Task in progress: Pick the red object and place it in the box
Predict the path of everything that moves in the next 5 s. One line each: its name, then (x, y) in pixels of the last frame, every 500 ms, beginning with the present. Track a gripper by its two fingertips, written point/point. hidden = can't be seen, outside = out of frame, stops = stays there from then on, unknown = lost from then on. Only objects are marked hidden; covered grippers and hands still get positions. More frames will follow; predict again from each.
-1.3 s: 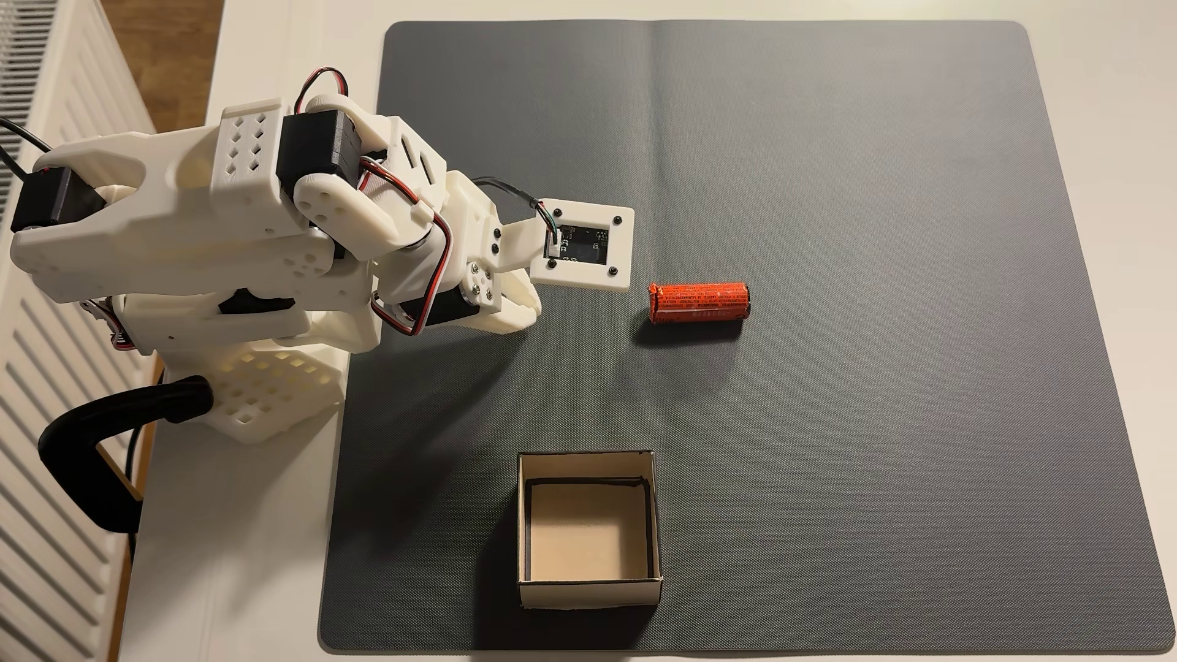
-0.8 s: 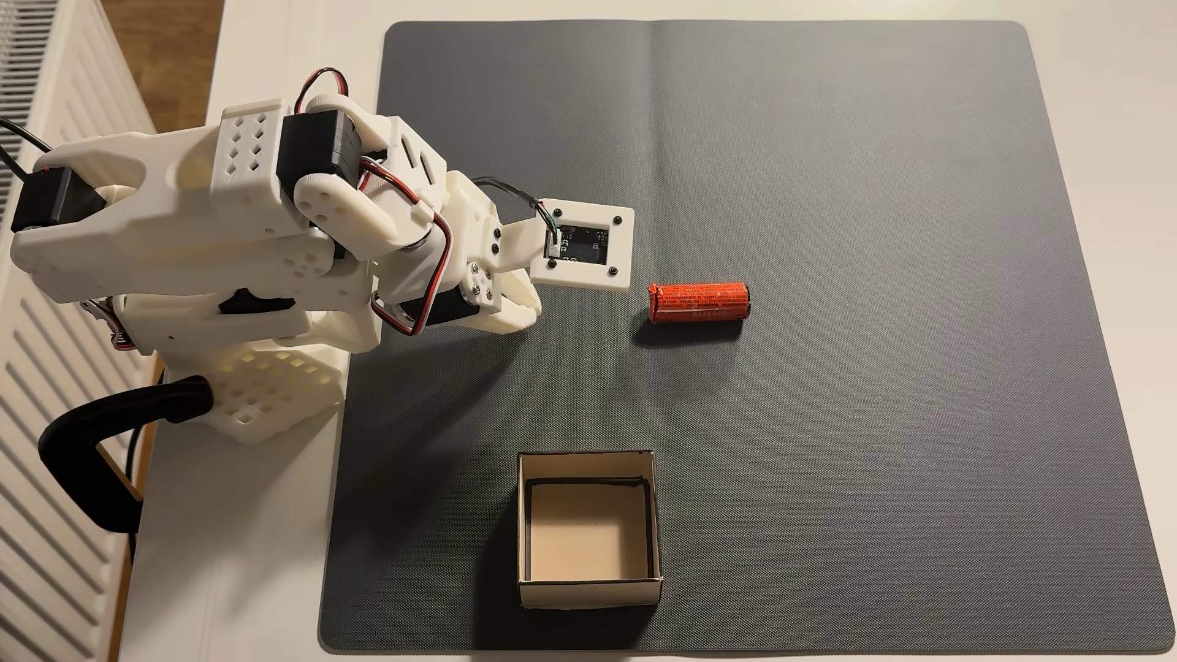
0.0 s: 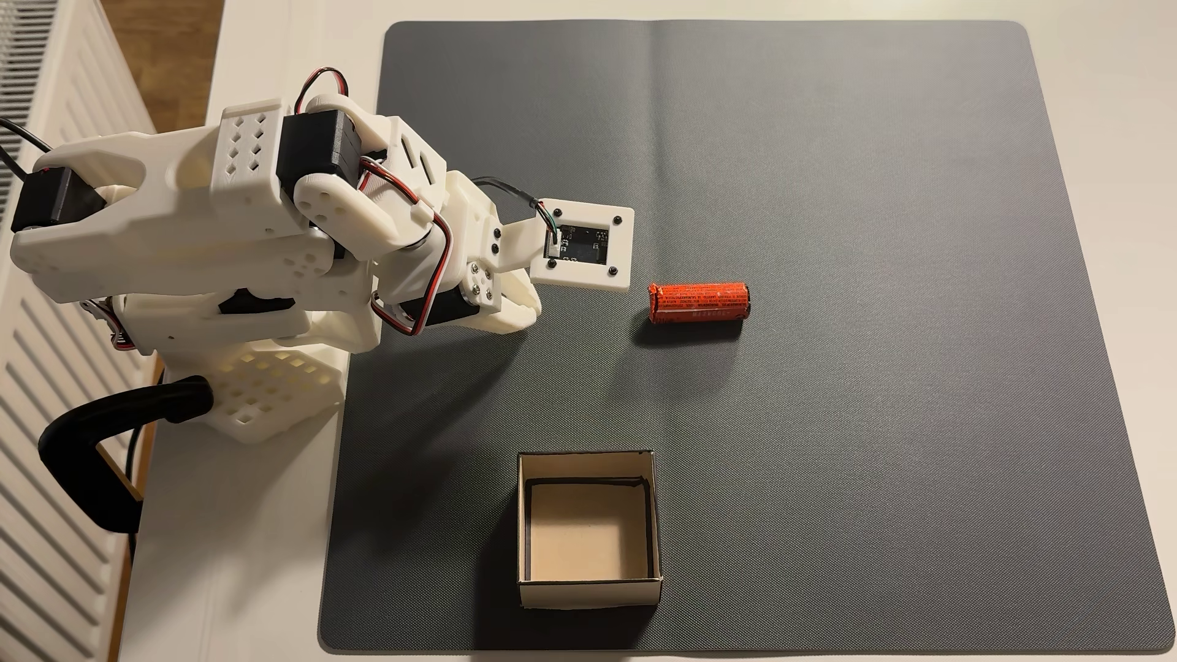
red cylindrical battery: (699, 302) (699, 302) (699, 302) (699, 302) (700, 304) (700, 307) (698, 310) (687, 318) (672, 338) (637, 411) (602, 474)
gripper: (558, 333)/(558, 333) (559, 329)/(559, 329) (579, 269)/(579, 269) (634, 296)/(609, 297) (704, 312)/(669, 311) (721, 312)/(686, 311) (720, 326)/(701, 325) (748, 272)/(727, 275) (659, 396)/(638, 398) (627, 482)/(608, 481) (636, 466)/(609, 467)

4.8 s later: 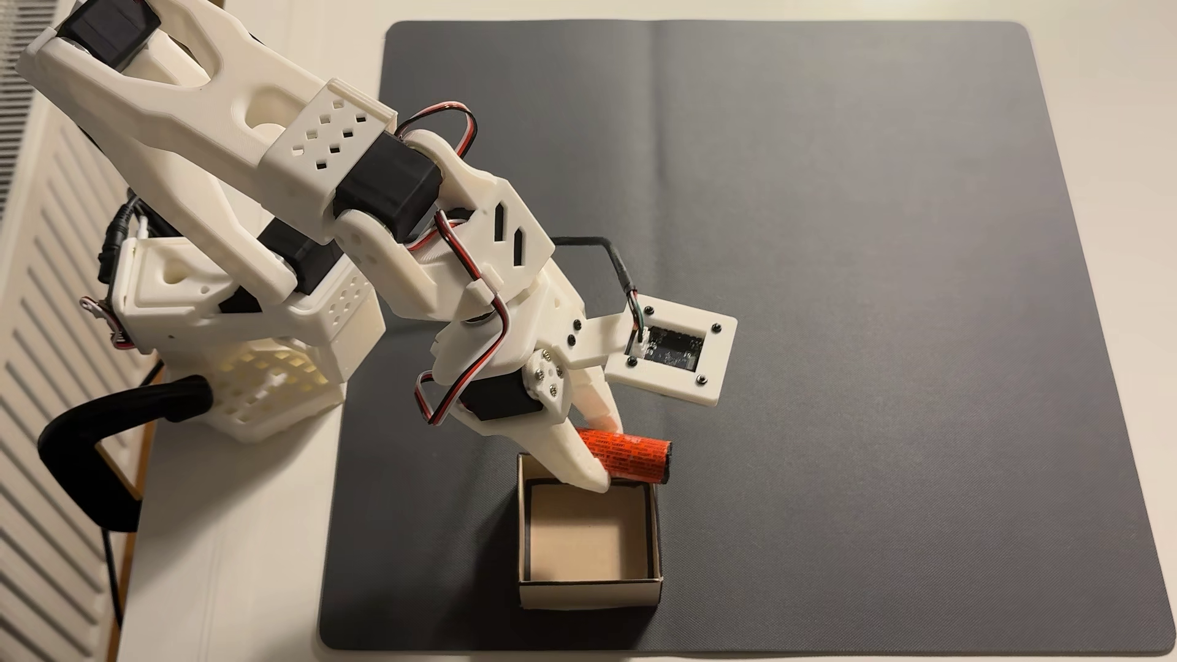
red cylindrical battery: (616, 454) (588, 495) stops
gripper: (633, 470)/(609, 470) (637, 465)/(610, 465) (678, 312)/(674, 312) (618, 278)/(618, 278) (599, 277)/(599, 277) (582, 336)/(582, 336) (585, 342)/(585, 342) (554, 347)/(553, 347) stops

